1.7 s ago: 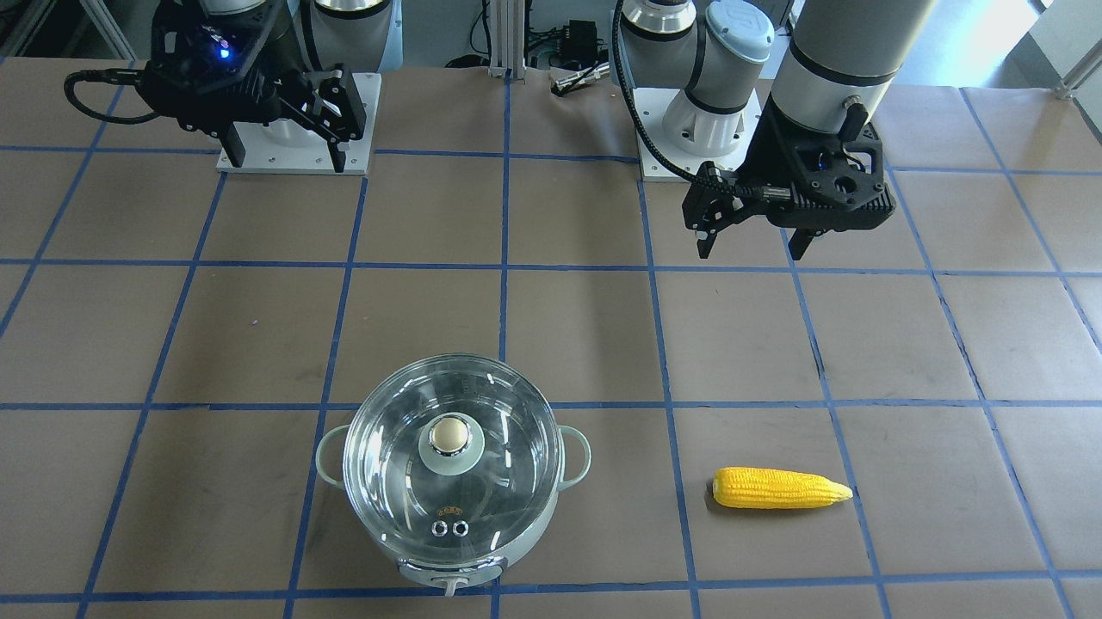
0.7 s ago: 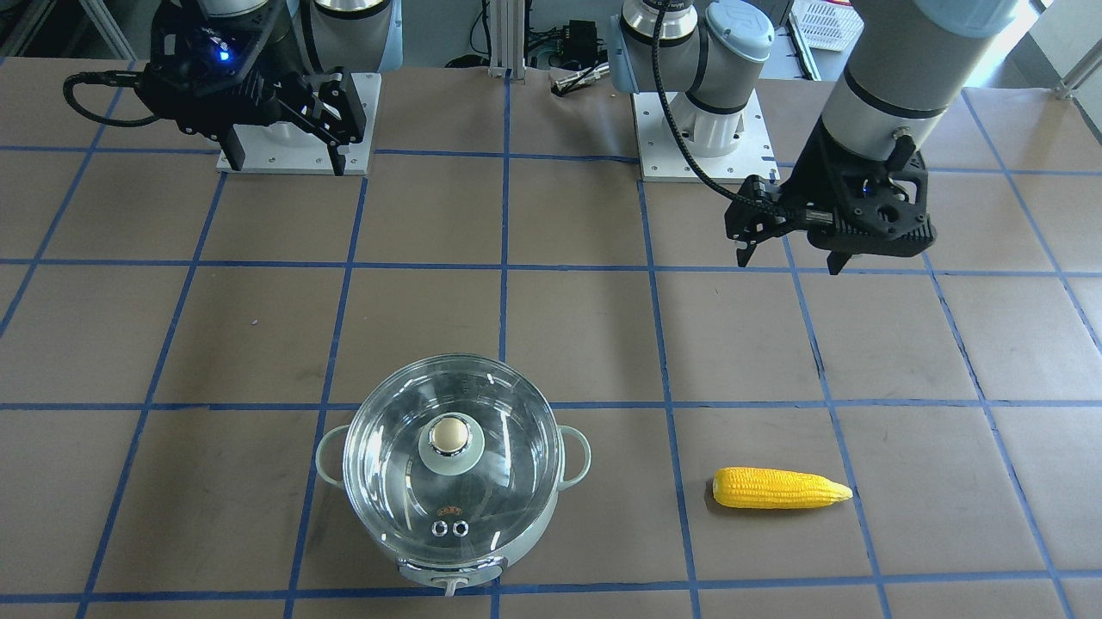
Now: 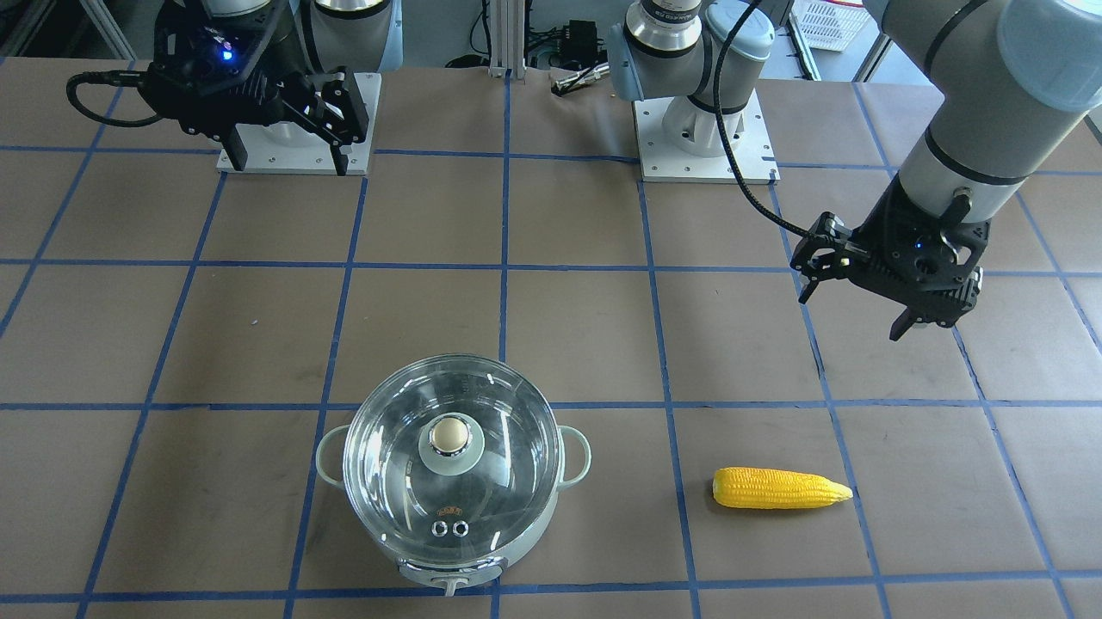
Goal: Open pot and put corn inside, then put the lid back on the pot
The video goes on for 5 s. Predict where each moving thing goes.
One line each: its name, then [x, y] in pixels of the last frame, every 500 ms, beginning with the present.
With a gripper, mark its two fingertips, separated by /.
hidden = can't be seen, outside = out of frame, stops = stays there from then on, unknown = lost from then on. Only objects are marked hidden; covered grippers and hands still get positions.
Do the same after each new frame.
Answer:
robot's left gripper: [893, 348]/[812, 309] [894, 396]/[828, 341] [856, 453]/[806, 390] [834, 494]/[795, 429] [819, 519]/[788, 454] [806, 522]/[778, 458] [796, 524]/[770, 460] [788, 525]/[764, 465] [785, 511]/[772, 481] [800, 507]/[786, 477] [785, 492]/[772, 466]
robot's right gripper: [343, 176]/[250, 169] [343, 176]/[250, 169] [343, 176]/[250, 170] [343, 178]/[250, 171] [350, 222]/[256, 217] [440, 362]/[352, 356] [475, 422]/[392, 417] [480, 438]/[399, 434] [477, 442]/[405, 438] [473, 445]/[413, 441] [478, 442]/[427, 438]

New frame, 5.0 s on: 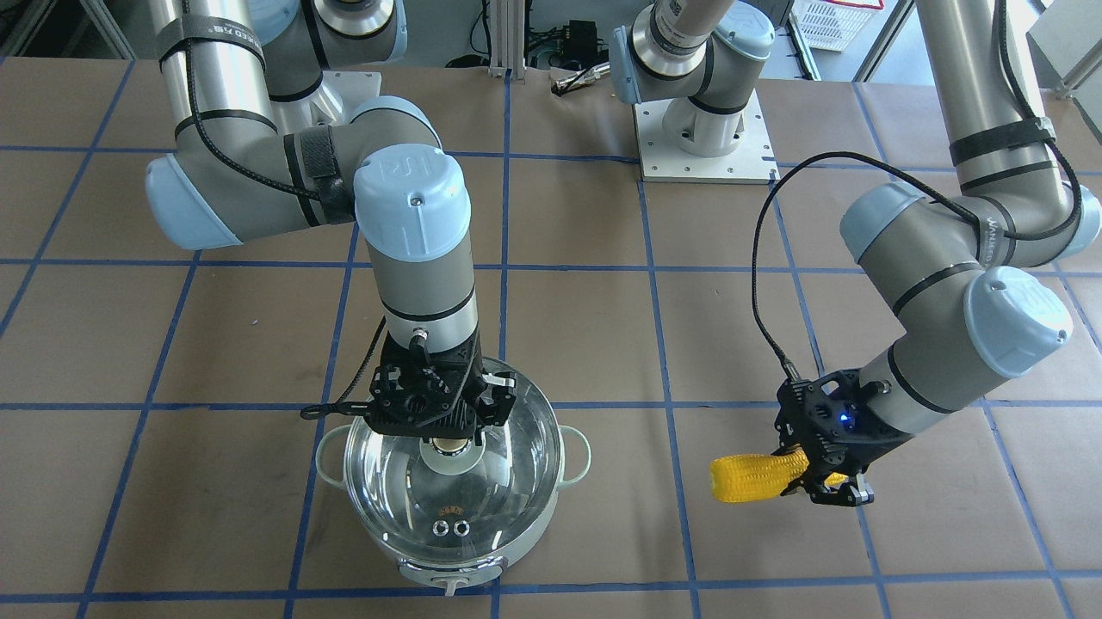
yellow corn cob: [780, 476] [753, 464] [726, 452] [680, 442] [587, 439] [494, 435] [456, 443] [456, 458] [458, 472] [461, 486] [462, 490]
glass pot lid with knob: [453, 454] [430, 421] [408, 389] [378, 355] [330, 320] [282, 284] [259, 270] [257, 270] [257, 271] [257, 271] [310, 318]
robot's left gripper: [784, 491]/[771, 465] [775, 486]/[763, 459] [744, 477]/[731, 450] [669, 452]/[658, 425] [549, 442]/[542, 416] [469, 447]/[464, 422] [453, 465]/[449, 440] [456, 473]/[451, 447] [466, 486]/[446, 422] [503, 449]/[469, 382] [675, 406]/[608, 344]
robot's right gripper: [478, 441]/[427, 438] [477, 441]/[435, 438] [465, 411]/[419, 409] [385, 307]/[335, 305] [300, 241]/[247, 241] [288, 242]/[236, 242] [278, 243]/[226, 243] [277, 242]/[225, 242] [277, 242]/[225, 242] [277, 243]/[225, 243] [289, 269]/[236, 270]

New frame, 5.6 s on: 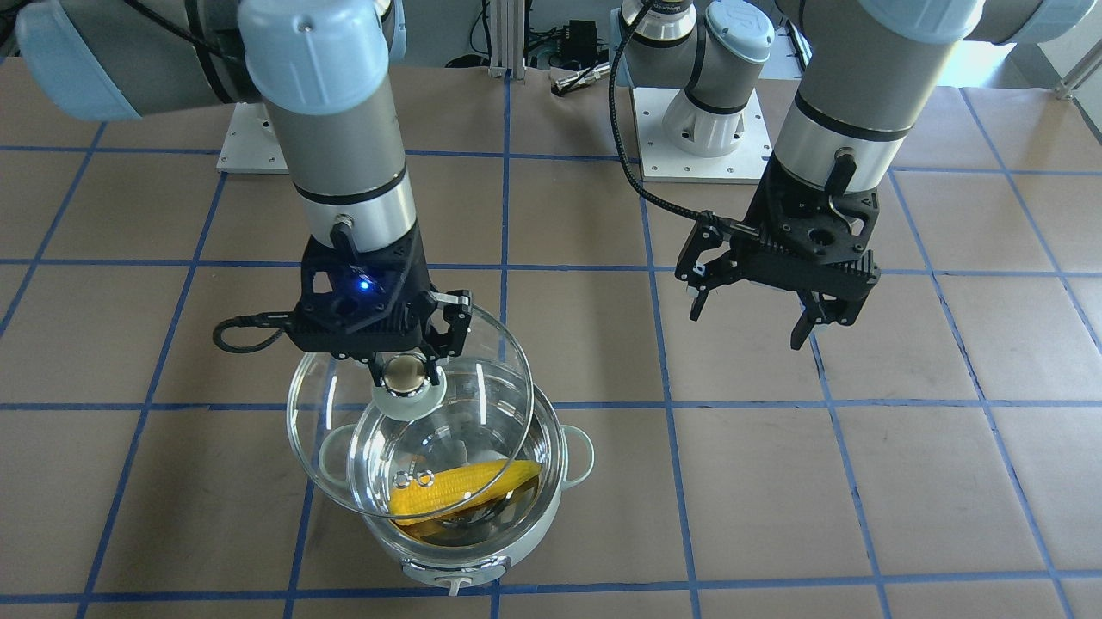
glass pot lid with knob: [410, 406] [438, 424] [458, 437] [457, 440] [457, 442] [456, 444] [456, 447] stops
robot's left gripper: [787, 342]/[696, 317] [795, 291]/[708, 286] [792, 287]/[706, 284] [788, 291]/[703, 289] [783, 296]/[700, 295] stops
robot's right gripper: [431, 380]/[383, 380] [472, 406]/[426, 405] [479, 425]/[436, 424] [479, 424]/[436, 423] [477, 427]/[435, 426] [477, 431]/[435, 430] [477, 434]/[434, 434] stops

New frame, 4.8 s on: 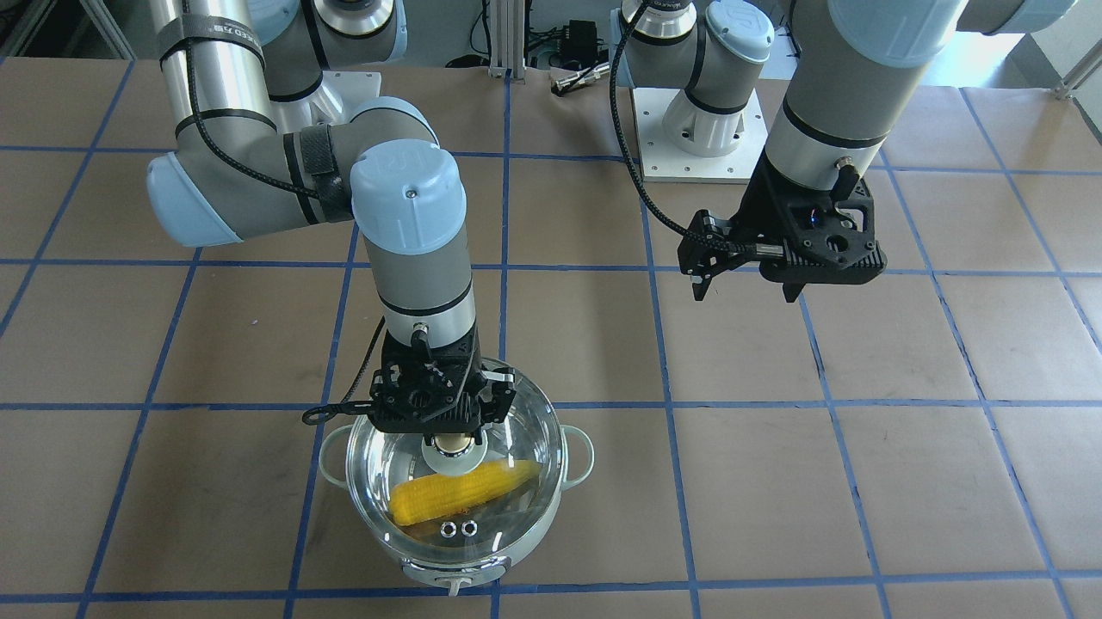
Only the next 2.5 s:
robot's right gripper: [475, 441]/[433, 441] [478, 436]/[419, 435] [405, 336]/[314, 333] [294, 211]/[197, 207] [288, 195]/[191, 193] [312, 198]/[216, 200]

